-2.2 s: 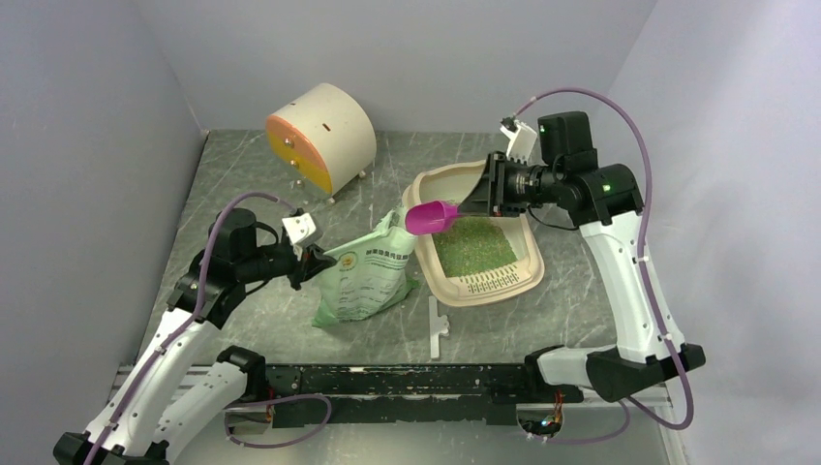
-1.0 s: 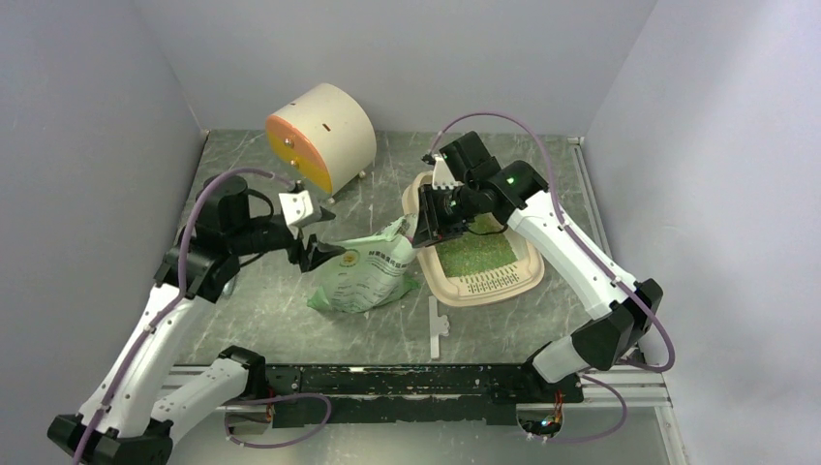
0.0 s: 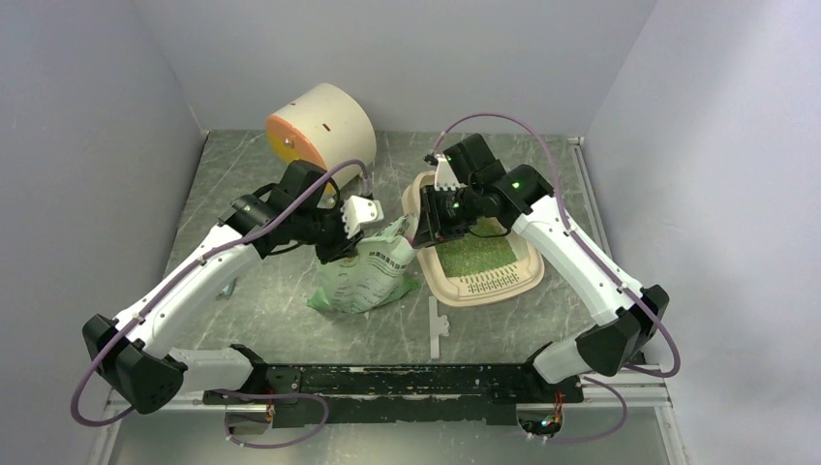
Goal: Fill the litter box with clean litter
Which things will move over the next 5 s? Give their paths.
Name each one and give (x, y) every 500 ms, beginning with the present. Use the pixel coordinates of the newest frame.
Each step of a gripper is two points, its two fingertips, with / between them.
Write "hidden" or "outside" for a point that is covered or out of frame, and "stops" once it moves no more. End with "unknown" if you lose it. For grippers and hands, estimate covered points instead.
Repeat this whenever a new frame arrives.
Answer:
magenta plastic scoop: (404, 249) (417, 245) (410, 250) (409, 249) (409, 246) (411, 243) (416, 241) (429, 239) (431, 238) (421, 244) (423, 241)
robot's left gripper: (357, 248)/(358, 255) (350, 263)/(350, 264) (353, 260)/(353, 262) (357, 256)/(357, 257) (355, 256)/(355, 257) (357, 251)/(357, 252) (358, 252)/(358, 252) (358, 250)/(358, 251) (353, 248)/(353, 249) (338, 247)/(339, 248) (336, 250)/(336, 251)
robot's right gripper: (415, 245)/(423, 244) (430, 242)/(439, 241) (417, 251)/(426, 249) (408, 253)/(417, 252) (413, 248)/(421, 247) (405, 248)/(412, 248) (421, 241)/(425, 244) (449, 240)/(449, 244) (455, 236)/(454, 241) (433, 247)/(433, 251) (445, 241)/(445, 246)

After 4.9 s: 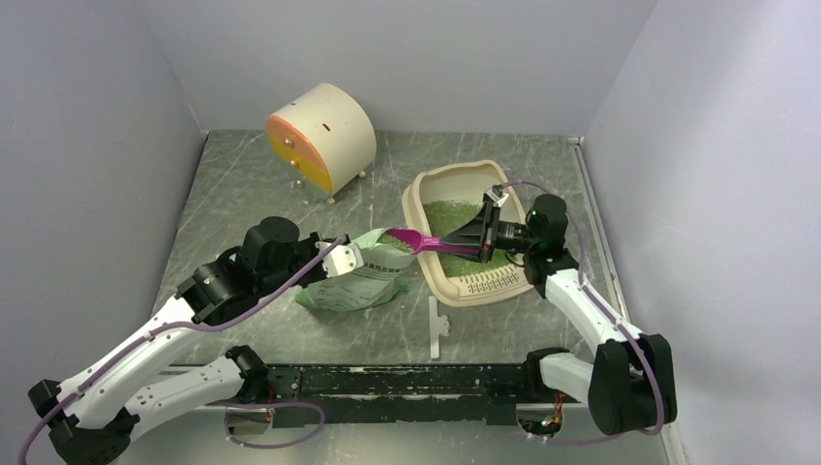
magenta plastic scoop: (422, 241) (428, 236) (433, 235) (438, 234) (444, 231) (449, 225) (464, 213) (487, 201) (501, 198) (503, 193) (514, 195)
robot's right gripper: (441, 240)/(441, 245) (454, 228)/(455, 233) (463, 222)/(466, 227) (469, 226)/(470, 232) (481, 224)/(481, 230) (485, 225)/(485, 231) (499, 211)/(497, 216) (520, 201)/(518, 208) (534, 199)/(535, 206) (517, 194)/(519, 201) (532, 193)/(535, 200)

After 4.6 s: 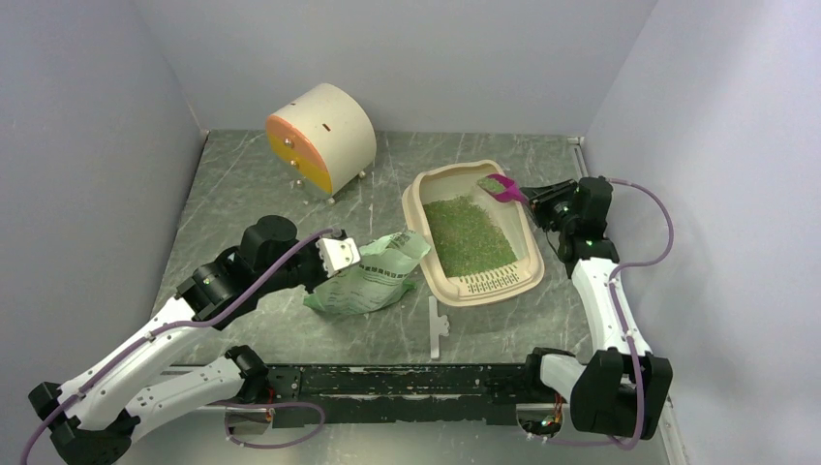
magenta plastic scoop: (504, 190) (517, 197) (523, 228) (513, 226) (495, 226) (467, 208) (443, 231) (434, 244) (410, 253) (400, 259) (392, 258)
robot's right gripper: (522, 190)/(524, 198) (534, 200)/(537, 207) (543, 230)/(548, 237) (525, 222)/(532, 226) (512, 219)/(521, 222) (495, 197)/(501, 198) (473, 218)/(479, 220) (457, 227)/(464, 228) (408, 245)/(416, 244) (396, 254)/(404, 253) (389, 249)/(397, 249)

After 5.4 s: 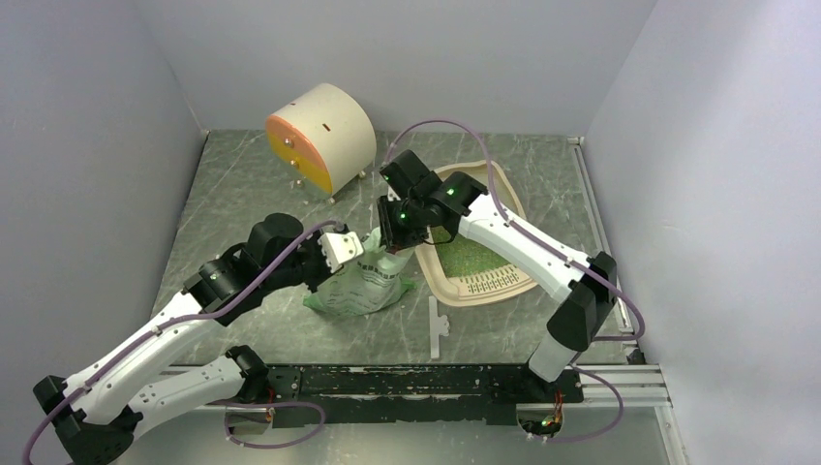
magenta plastic scoop: (382, 259) (372, 261) (366, 261) (375, 260) (386, 259) (402, 258) (410, 256) (414, 256) stops
robot's right gripper: (382, 251)/(391, 250) (367, 250)/(375, 248) (358, 253)/(365, 251) (370, 260)/(374, 261) (397, 253)/(400, 256) (405, 254)/(409, 258) (416, 250)/(420, 255) (435, 238)/(437, 243) (443, 230)/(446, 235) (416, 240)/(422, 242) (438, 246)/(438, 252)

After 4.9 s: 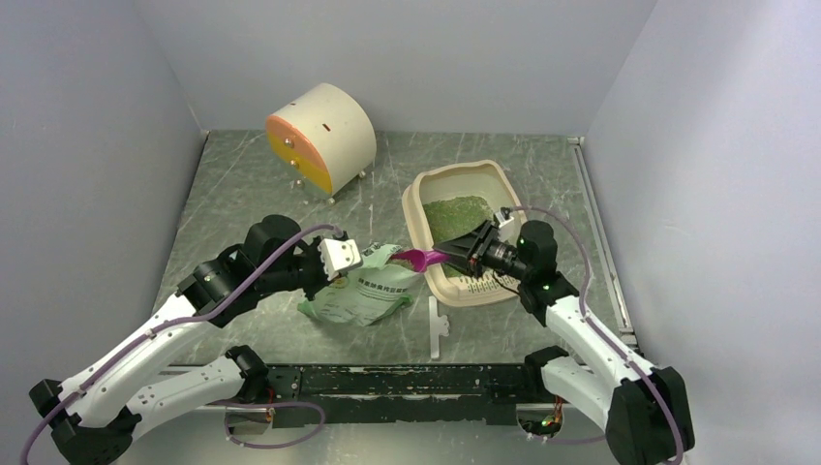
magenta plastic scoop: (416, 259) (421, 259) (426, 256) (434, 251) (435, 250) (439, 250) (447, 246) (455, 241) (462, 236) (470, 228) (480, 218)
robot's right gripper: (434, 246)/(436, 252) (451, 244)/(450, 250) (455, 236)/(454, 242) (465, 234)/(465, 240) (470, 235)/(469, 241) (474, 235)/(473, 241) (481, 234)/(479, 240) (487, 231)/(485, 237) (496, 226)/(494, 232) (505, 219)/(502, 226) (511, 215)/(509, 222)

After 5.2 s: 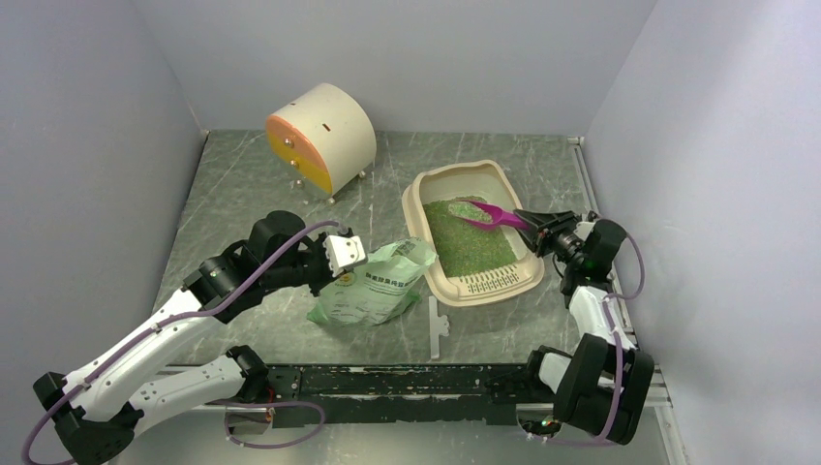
magenta plastic scoop: (484, 215) (504, 200) (507, 185) (509, 188) (516, 188) (522, 187) (529, 205) (519, 236) (499, 242) (479, 225) (460, 209)
robot's right gripper: (515, 212)/(513, 218) (534, 198)/(533, 205) (533, 184)/(533, 191) (537, 185)/(538, 192) (543, 187)/(544, 195) (546, 184)/(548, 192) (555, 204)/(558, 211) (554, 234)/(558, 241) (519, 237)/(524, 243) (465, 199)/(473, 202) (463, 185)/(471, 186)

